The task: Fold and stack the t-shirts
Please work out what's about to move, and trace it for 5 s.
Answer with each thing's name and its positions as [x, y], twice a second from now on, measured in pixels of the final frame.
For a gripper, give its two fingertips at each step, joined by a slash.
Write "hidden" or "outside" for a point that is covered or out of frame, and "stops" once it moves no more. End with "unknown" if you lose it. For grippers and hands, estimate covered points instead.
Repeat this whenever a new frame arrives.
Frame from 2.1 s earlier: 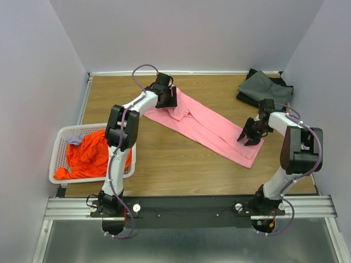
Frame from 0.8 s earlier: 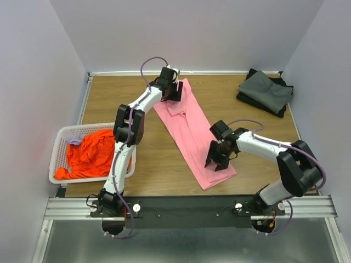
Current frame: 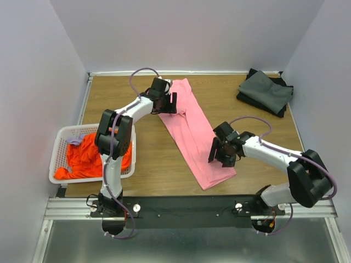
robot's left gripper: [164, 111]/[176, 112] [168, 109]/[179, 110] [173, 103]/[184, 105] [175, 96]/[186, 97] [173, 117]/[187, 120] [169, 169]/[183, 171] [166, 182]/[178, 184] [170, 183]/[179, 184] [179, 187]/[179, 187] [178, 188]/[178, 188] [173, 187]/[173, 187]
robot's right gripper: [209, 161]/[222, 165] [202, 165]/[214, 169] [188, 170]/[200, 174] [191, 168]/[203, 173] [200, 173]/[213, 178] [199, 178]/[212, 180] [202, 181]/[211, 182] [208, 184]/[212, 185] [211, 185]/[212, 185] [212, 185]/[212, 185] [211, 181]/[211, 181]

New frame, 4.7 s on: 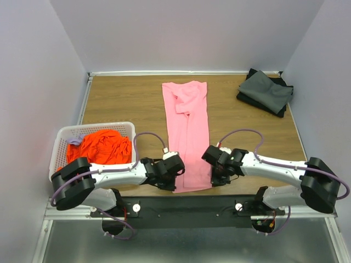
pink t-shirt: [188, 136] [187, 135] [187, 127] [186, 123] [186, 119] [186, 116] stops
robot's left gripper: [174, 189]/[174, 189] [173, 185]/[173, 185] [171, 166]/[171, 166] [171, 149]/[171, 149] [169, 132]/[169, 132] [168, 122]/[168, 122] [156, 109]/[171, 109] [154, 127]/[169, 127] [157, 143]/[172, 142] stops
robot's right gripper: [213, 185]/[213, 185] [208, 175]/[208, 175] [204, 163]/[204, 163] [208, 147]/[208, 147] [207, 131]/[207, 131] [206, 121]/[206, 121] [203, 109]/[210, 112] [205, 123]/[214, 125] [206, 134]/[213, 137] [207, 140]/[212, 142] [206, 143]/[210, 144]

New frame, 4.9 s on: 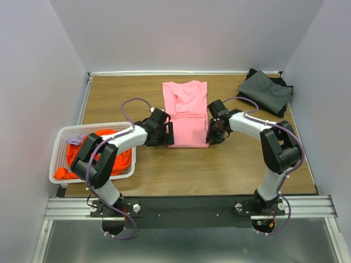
pink t-shirt: [186, 115] [186, 115] [186, 115] [186, 120] [186, 127] [186, 136] [186, 140] [186, 139] [186, 137] [186, 136] [186, 132]
robot's left gripper: [158, 144]/[173, 143] [161, 143]/[173, 142] [168, 144]/[172, 144] [170, 149]/[170, 149] [172, 154]/[172, 154] [176, 171]/[176, 171] [174, 160]/[174, 160] [168, 147]/[168, 147] [165, 139]/[165, 139] [164, 136]/[164, 136] [145, 112]/[160, 107]
robot's right gripper: [207, 142]/[211, 144] [205, 143]/[209, 144] [205, 144]/[208, 145] [209, 147]/[209, 147] [213, 151]/[213, 151] [218, 152]/[218, 152] [215, 141]/[215, 141] [207, 126]/[207, 126] [203, 118]/[203, 118] [202, 117]/[202, 117] [196, 96]/[204, 99]

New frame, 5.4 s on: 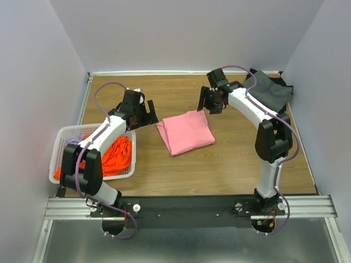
pink t-shirt: [186, 132] [186, 132] [186, 132] [186, 132] [188, 132] [190, 129] [194, 115] [208, 96] [226, 87] [240, 82] [249, 77]
robot's left gripper: [142, 124]/[158, 121] [149, 136]/[164, 133] [154, 138]/[169, 135] [160, 135]/[170, 132] [167, 133]/[170, 133] [170, 132]/[174, 131] [165, 120]/[178, 118] [158, 135]/[171, 132] [154, 144]/[168, 140] [154, 145]/[167, 142] [153, 150]/[166, 146]
robot's right gripper: [198, 110]/[209, 113] [203, 120]/[213, 123] [205, 120]/[213, 123] [203, 125]/[210, 128] [199, 126]/[205, 128] [200, 128]/[200, 128] [205, 110]/[205, 110] [217, 90]/[217, 90] [237, 75]/[237, 75] [245, 70]/[245, 70] [255, 67]/[255, 67]

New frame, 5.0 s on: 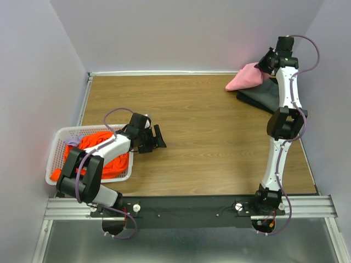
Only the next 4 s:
pink t-shirt: [248, 77] [254, 70] [259, 75] [262, 84] [267, 90] stops
robot's left gripper: [153, 150]/[166, 146] [153, 149]/[166, 145] [152, 150]/[165, 146] [151, 151]/[164, 147] [150, 147]/[164, 143] [150, 146]/[164, 142] [155, 148]/[168, 145] [163, 127]/[178, 126] [150, 123]/[166, 120]
robot's right gripper: [255, 67]/[255, 67] [262, 56]/[262, 56] [270, 63]/[270, 63] [277, 77]/[277, 77] [279, 87]/[293, 96] [278, 97]/[293, 107] [269, 113]/[285, 123] [249, 115]/[265, 123] [239, 129]/[255, 135]

